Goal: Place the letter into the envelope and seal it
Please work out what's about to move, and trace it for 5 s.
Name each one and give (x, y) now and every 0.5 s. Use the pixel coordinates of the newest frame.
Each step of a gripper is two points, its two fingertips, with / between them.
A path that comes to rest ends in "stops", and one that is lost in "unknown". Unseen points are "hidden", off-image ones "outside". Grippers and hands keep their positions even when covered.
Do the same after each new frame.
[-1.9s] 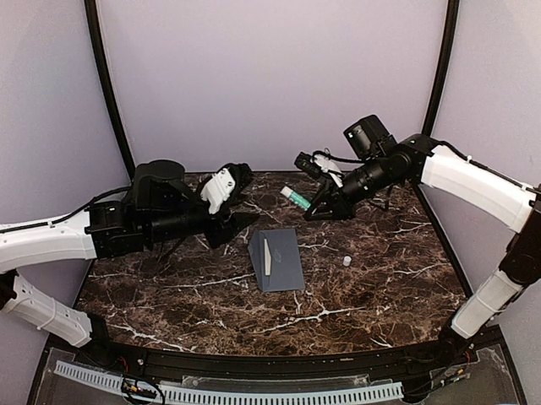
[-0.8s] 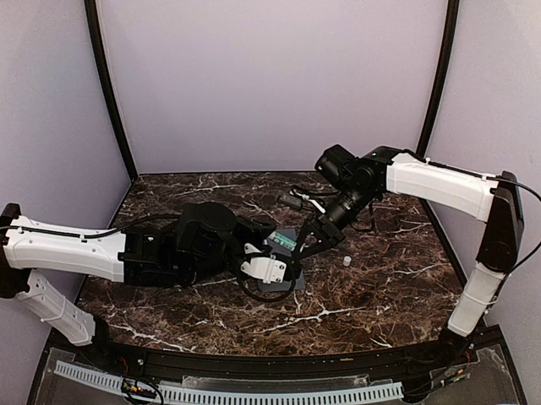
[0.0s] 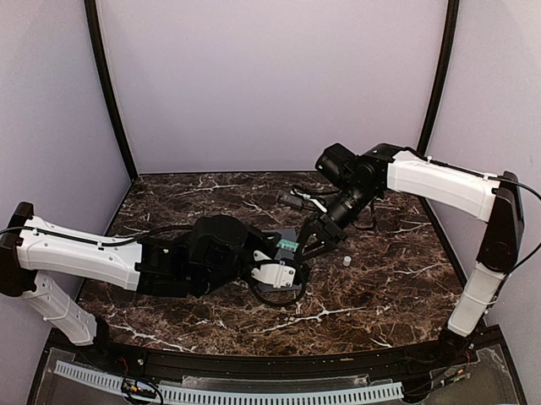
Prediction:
green and white glue stick: (288, 246) (271, 210) (275, 213) (279, 215) (283, 218) (283, 218) (283, 217) (282, 215) (298, 199) (307, 216) (309, 218)
robot's left gripper: (279, 236)/(278, 243) (268, 213)/(270, 220) (278, 218)/(279, 224) (283, 228)/(283, 233) (283, 227)/(283, 232) (283, 226)/(283, 231) (282, 227)/(281, 232) (280, 220)/(281, 231) (251, 195)/(261, 199) (247, 235)/(257, 233) (254, 246)/(254, 246)
robot's right gripper: (297, 258)/(296, 253) (344, 190)/(342, 166) (330, 208)/(324, 186) (299, 216)/(296, 202) (290, 228)/(285, 213) (287, 233)/(282, 219) (282, 229)/(280, 221) (282, 223)/(280, 217) (298, 204)/(299, 199) (307, 224)/(308, 219) (308, 224)/(309, 219)

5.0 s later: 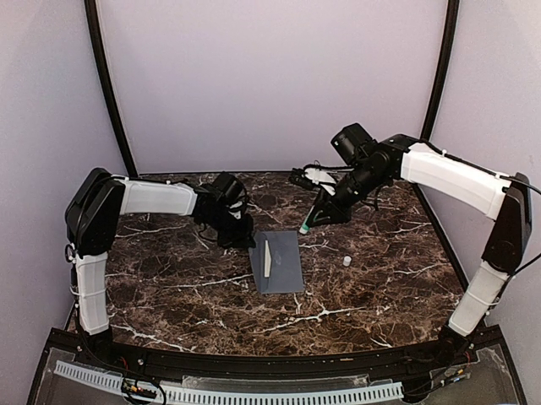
green and white glue stick: (309, 219) (309, 221) (302, 231) (296, 241) (288, 250) (281, 260) (277, 266) (276, 270) (275, 273) (275, 273) (275, 267)
gray envelope: (276, 262) (272, 281) (274, 283) (275, 283) (275, 283) (275, 283) (274, 285) stops
cream folded letter: (276, 260) (270, 279) (272, 281) (273, 282) (273, 282) (273, 282) (272, 283) stops
robot's left gripper: (254, 246)/(254, 246) (248, 266)/(253, 263) (254, 217)/(256, 216) (275, 248)/(275, 248) (275, 251)/(275, 251) stops
robot's right gripper: (308, 224)/(309, 219) (306, 226)/(307, 221) (305, 236)/(305, 230) (292, 253)/(291, 247) (280, 263)/(279, 257) (277, 272)/(276, 266) (276, 276)/(275, 271) (275, 281)/(274, 275) (275, 282)/(274, 276) (275, 281)/(274, 275) (274, 275)/(275, 270)

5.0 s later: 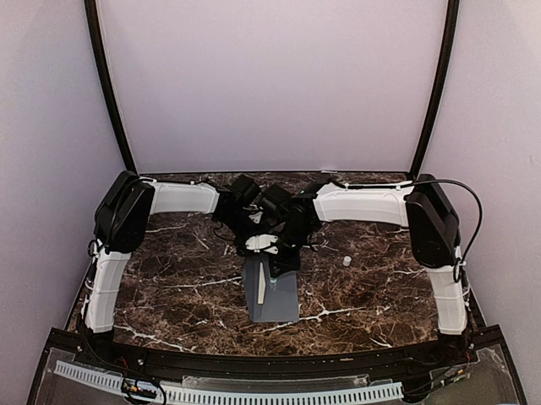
green and white glue stick: (275, 267) (274, 271) (275, 277) (274, 271) (275, 266) (273, 275) (272, 275) (274, 267) (274, 256) (292, 238) (318, 190)
robot's left gripper: (271, 254)/(271, 254) (271, 255)/(271, 255) (271, 256)/(271, 256) (271, 255)/(271, 255) (272, 255)/(272, 255) (272, 256)/(272, 256) (272, 256)/(272, 256) (272, 256)/(272, 256) (272, 256)/(272, 256) (274, 244)/(278, 244) (252, 156)/(261, 160)
robot's right gripper: (275, 275)/(275, 269) (273, 283)/(272, 278) (274, 289)/(274, 284) (274, 279)/(274, 274) (274, 273)/(275, 268) (272, 285)/(271, 280) (271, 283)/(271, 278) (272, 274)/(273, 268) (272, 265)/(272, 259) (291, 248)/(291, 242) (318, 191)/(320, 186)

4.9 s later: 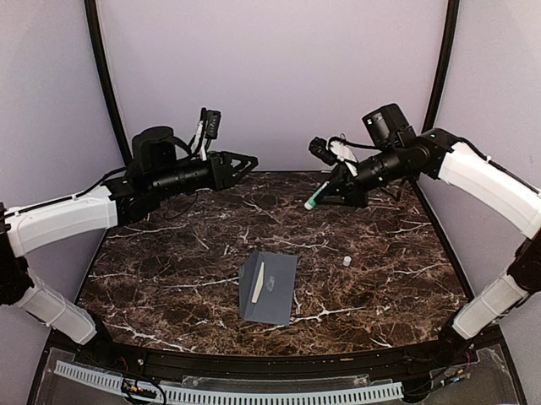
green and white glue stick: (320, 194) (313, 175) (311, 170) (310, 171) (310, 185) (307, 208) (303, 224) (301, 222) (298, 209) (300, 185) (301, 169)
robot's left gripper: (249, 162)/(258, 163) (278, 164)/(287, 171) (302, 172)/(306, 176) (305, 179)/(308, 182) (305, 187)/(307, 189) (293, 212)/(296, 212) (296, 231)/(299, 230) (294, 228)/(297, 227) (274, 199)/(281, 200) (283, 170)/(288, 175) (302, 172)/(306, 176)
robot's right gripper: (316, 200)/(317, 195) (312, 172)/(312, 169) (310, 174)/(309, 172) (310, 174)/(309, 172) (318, 171)/(316, 164) (327, 217)/(327, 198) (313, 230)/(312, 213) (314, 230)/(313, 222) (306, 210)/(307, 203) (304, 190)/(304, 187) (300, 194)/(299, 192)

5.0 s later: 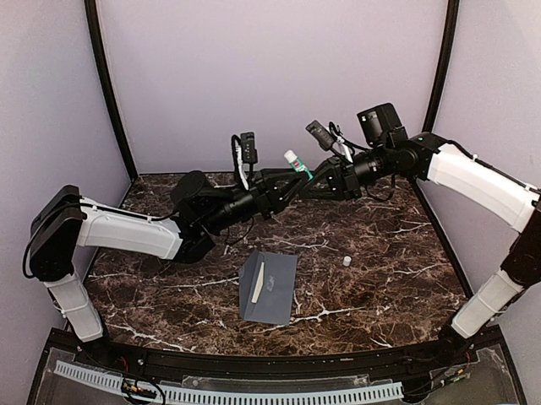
green and white glue stick: (301, 169) (302, 169) (266, 173) (223, 219) (215, 258) (229, 260) (242, 261) (260, 271) (260, 277) (260, 284) (260, 287)
robot's left gripper: (303, 172)/(306, 175) (308, 170)/(309, 172) (285, 172)/(289, 173) (218, 225)/(223, 224) (216, 265)/(221, 264) (231, 266)/(235, 264) (243, 265)/(247, 263) (263, 277)/(267, 275) (270, 282)/(273, 281) (265, 282)/(268, 280) (262, 293)/(266, 292)
robot's right gripper: (300, 194)/(299, 192) (299, 195)/(298, 192) (315, 202)/(315, 196) (297, 258)/(297, 258) (286, 275)/(286, 275) (289, 279)/(289, 279) stops

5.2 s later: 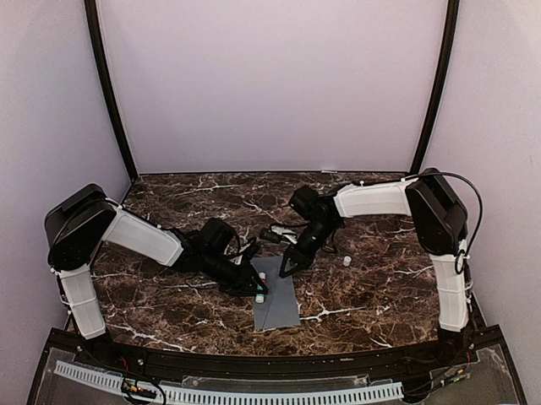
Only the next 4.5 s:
green and white glue stick: (260, 287) (260, 287) (252, 289) (246, 286) (239, 288) (233, 289) (251, 287) (264, 285) stops
gray envelope: (276, 292) (276, 292) (267, 296) (266, 296) (266, 296) (266, 296) (273, 286) (278, 279) stops
robot's left gripper: (262, 293)/(266, 292) (262, 293)/(265, 292) (253, 295)/(258, 294) (247, 272)/(251, 270) (240, 298)/(244, 296) (237, 296)/(241, 293) (255, 288)/(259, 286) (266, 290)/(270, 288) stops
robot's right gripper: (282, 276)/(282, 276) (270, 285)/(270, 284) (269, 287)/(269, 287) (270, 260)/(270, 259) (264, 284)/(264, 283) (264, 291)/(264, 291) (273, 278)/(273, 278) (274, 278)/(275, 277) (276, 284)/(276, 284) (281, 265)/(282, 265)

